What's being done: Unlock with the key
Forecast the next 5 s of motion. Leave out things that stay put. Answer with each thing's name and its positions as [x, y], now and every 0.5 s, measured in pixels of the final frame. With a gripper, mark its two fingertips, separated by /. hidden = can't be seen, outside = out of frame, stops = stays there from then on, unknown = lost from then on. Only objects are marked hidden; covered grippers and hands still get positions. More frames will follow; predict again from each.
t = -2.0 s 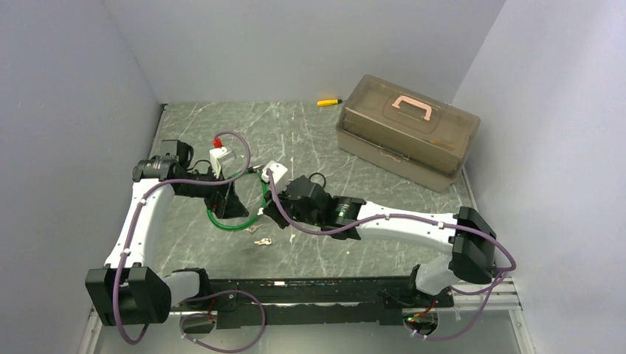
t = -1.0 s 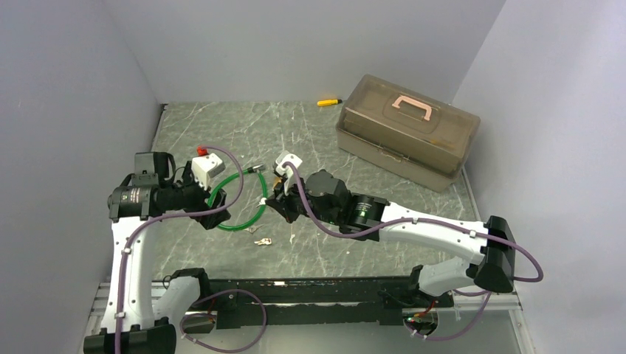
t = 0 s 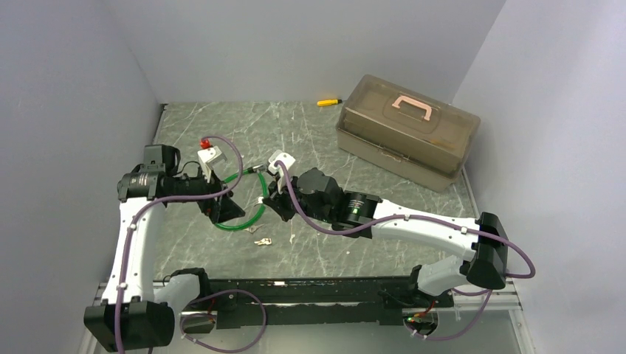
robot's left gripper: [233, 194]/[245, 213] [247, 189]/[250, 205] [249, 194]/[251, 209] [250, 201]/[250, 207] [249, 211]/[249, 211] [247, 209]/[247, 209] [249, 214]/[249, 214] [256, 214]/[256, 214] [259, 212]/[259, 212] [259, 214]/[259, 214] [258, 218]/[258, 218]
robot's right gripper: [264, 199]/[264, 199] [266, 195]/[266, 195] [265, 194]/[265, 194] [257, 197]/[257, 197] [253, 202]/[253, 202] [254, 206]/[255, 204] [266, 203]/[270, 194] [277, 203]/[278, 192] [265, 214]/[266, 205] [262, 212]/[263, 204] [261, 218]/[261, 209]

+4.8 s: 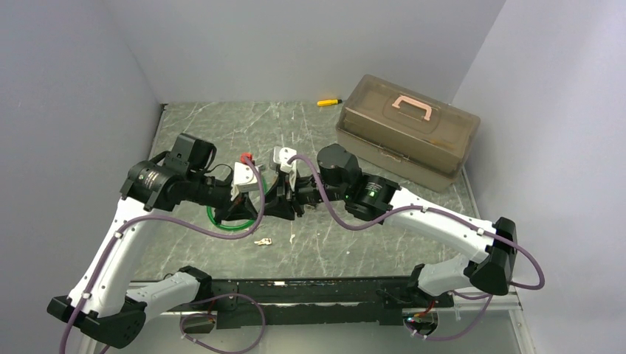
small silver key: hidden hidden hidden [285, 203] [311, 189] [317, 188] [321, 188] [330, 179] [337, 175] stops
robot's left gripper: [258, 218]/[258, 218] [258, 220]/[258, 220] [256, 202]/[257, 230] [254, 178]/[260, 209] [281, 162]/[285, 184] [284, 157]/[291, 176] [280, 170]/[289, 186] [290, 160]/[297, 182] [311, 170]/[305, 195] [327, 186]/[315, 209] [331, 200]/[321, 214]
robot's right gripper: [260, 211]/[261, 201] [262, 215]/[262, 215] [266, 218]/[266, 218] [288, 200]/[288, 200] [319, 187]/[320, 187] [325, 183]/[325, 183] [323, 185]/[323, 185] [331, 178]/[331, 178] [341, 172]/[341, 172] stops

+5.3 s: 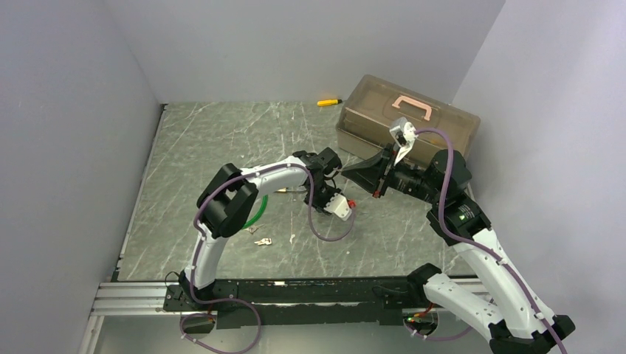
robot's left gripper: [326, 206]/[321, 212] [336, 207]/[331, 214] [321, 194]/[317, 203] [295, 196]/[294, 206] [290, 198]/[294, 218] [290, 192]/[293, 215] [294, 191]/[284, 215] [295, 198]/[285, 213] [289, 205]/[287, 209] [273, 178]/[271, 187] [257, 180]/[258, 190]
robot's right gripper: [343, 169]/[343, 169] [343, 169]/[343, 169] [344, 167]/[344, 167] [340, 165]/[340, 165] [340, 165]/[340, 165] [339, 165]/[339, 165] [337, 164]/[338, 164] [339, 163]/[339, 163] [340, 162]/[340, 161] [338, 154]/[339, 154] [328, 162]/[328, 162]

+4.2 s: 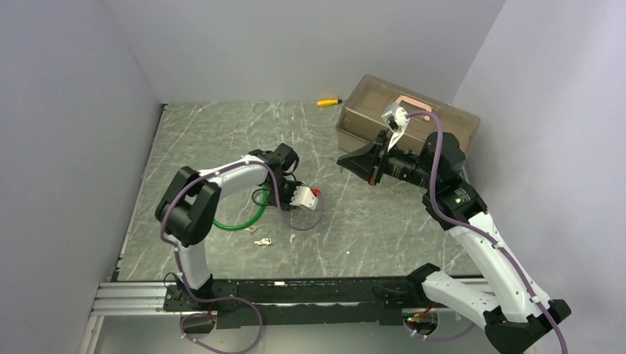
black padlock with cable loop: [272, 199] [268, 198] [265, 197] [261, 197] [258, 196] [254, 195] [251, 195] [247, 194] [244, 193] [240, 193] [236, 192]
robot's left gripper: [287, 203]/[284, 209] [261, 173]/[260, 183] [259, 184]/[260, 194] [258, 187]/[259, 196] [237, 167]/[241, 175] [224, 175]/[228, 182] [222, 176]/[225, 183] stops
robot's right gripper: [339, 158]/[339, 158] [335, 155]/[335, 155] [325, 166]/[325, 165] [318, 172]/[318, 171] [293, 177]/[293, 177] [262, 187]/[262, 187] [256, 185]/[256, 185] [242, 191]/[242, 191] [239, 187]/[239, 187] stops

